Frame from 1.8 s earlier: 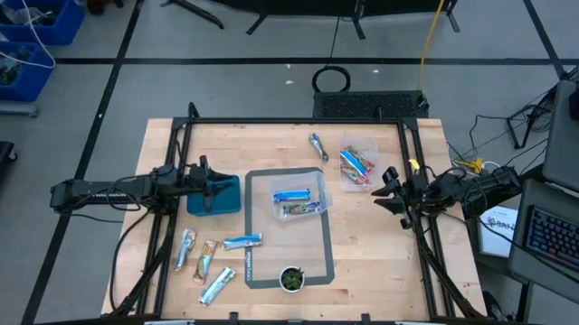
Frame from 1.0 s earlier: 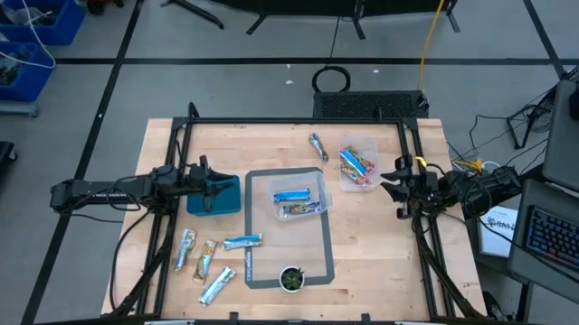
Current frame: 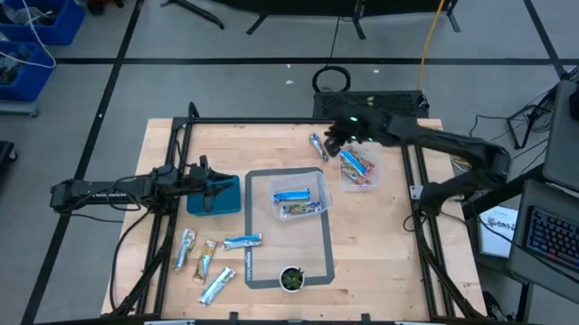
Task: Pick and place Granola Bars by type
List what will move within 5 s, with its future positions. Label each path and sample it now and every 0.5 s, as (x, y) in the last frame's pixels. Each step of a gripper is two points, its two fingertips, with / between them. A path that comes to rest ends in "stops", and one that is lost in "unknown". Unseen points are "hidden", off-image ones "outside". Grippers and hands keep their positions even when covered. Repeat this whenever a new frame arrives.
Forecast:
blue and silver granola bar: (318, 147) (318, 147) (318, 147) (318, 147) (318, 146) (314, 140) (311, 134) (310, 156) (310, 186) (310, 216) (323, 236)
robot's right gripper: (327, 132)/(331, 128) (325, 141)/(328, 137) (318, 151)/(325, 143) (316, 151)/(323, 143) (321, 156)/(328, 148) (320, 150)/(322, 148) (318, 142)/(318, 142) (317, 156)/(317, 156) (330, 216)/(330, 216) (320, 214)/(320, 214) (357, 248)/(357, 248)

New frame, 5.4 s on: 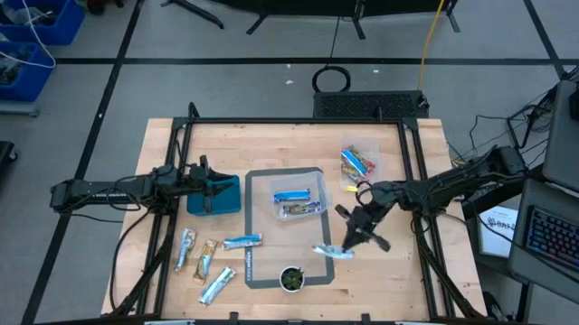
blue and silver granola bar: (333, 252) (323, 231) (313, 210) (306, 197) stops
robot's right gripper: (342, 250)/(342, 250) (321, 202)/(321, 202) (319, 194)/(319, 194) (315, 194)/(315, 194) (313, 196)/(313, 196) (310, 198)/(311, 190) (338, 185)/(338, 174) (363, 184)/(363, 174) (362, 187)/(363, 177) stops

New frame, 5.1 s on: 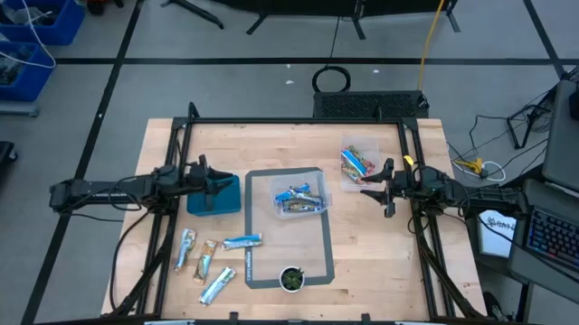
light blue granola bar: (242, 241) (242, 241) (242, 241) (242, 241) (242, 241) (249, 243) (256, 252) (250, 278) (250, 273) (234, 222) (226, 186)
robot's left gripper: (234, 175)/(235, 181) (233, 218)/(233, 221) (242, 240)/(242, 243) (242, 235)/(242, 242) (242, 239)/(242, 239) (250, 242)/(250, 243) (259, 247)/(259, 247) (252, 282)/(252, 282) (250, 284)/(250, 284) (237, 215)/(237, 215) (227, 183)/(227, 183)

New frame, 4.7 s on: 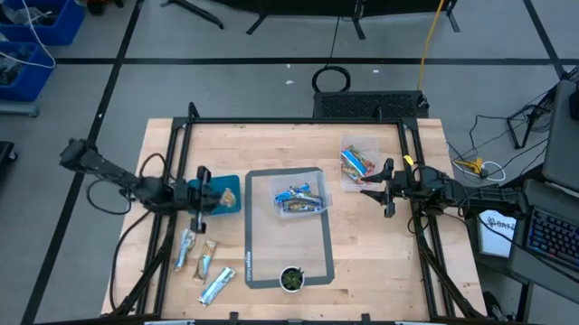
light blue granola bar: (226, 199) (225, 177) (231, 184) (227, 190) (223, 196) (220, 201) (223, 205) stops
robot's left gripper: (230, 198)/(230, 198) (228, 176)/(228, 176) (233, 181)/(233, 181) (223, 184)/(223, 184) (216, 197)/(216, 197) (218, 202)/(220, 204) (223, 206)/(225, 211) (195, 238)/(201, 242) (179, 248)/(187, 250) (175, 249)/(183, 251) (179, 254)/(186, 256)

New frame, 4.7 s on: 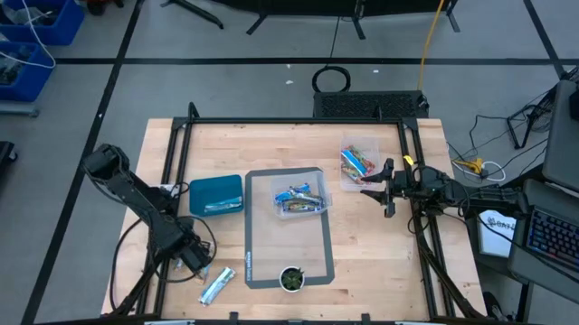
light blue granola bar: (185, 249) hidden hidden hidden (223, 200) (222, 191) (222, 176) (219, 184) (219, 189) stops
robot's left gripper: (174, 250)/(182, 251) (180, 256)/(188, 258) (183, 253)/(189, 254) (194, 247)/(194, 247) (223, 219)/(223, 219) (220, 184)/(220, 184) (230, 185)/(230, 185) (219, 183)/(219, 183) (215, 194)/(215, 194) (221, 191)/(221, 191) (217, 194)/(217, 194)

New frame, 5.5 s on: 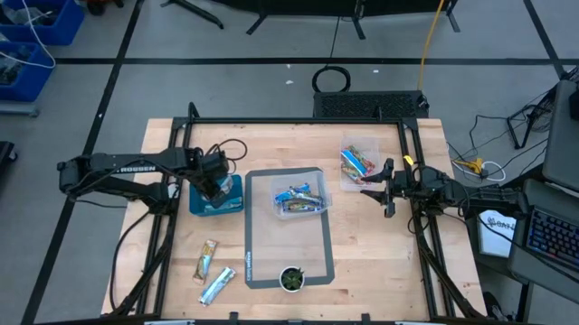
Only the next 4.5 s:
robot's left gripper: (218, 196)/(218, 196) (218, 196)/(219, 197) (220, 191)/(223, 195) (243, 185)/(244, 190) (229, 245)/(227, 248) (218, 260)/(220, 264) (211, 269)/(214, 272) (203, 264)/(207, 266) (197, 262)/(202, 263) (201, 265)/(207, 267)

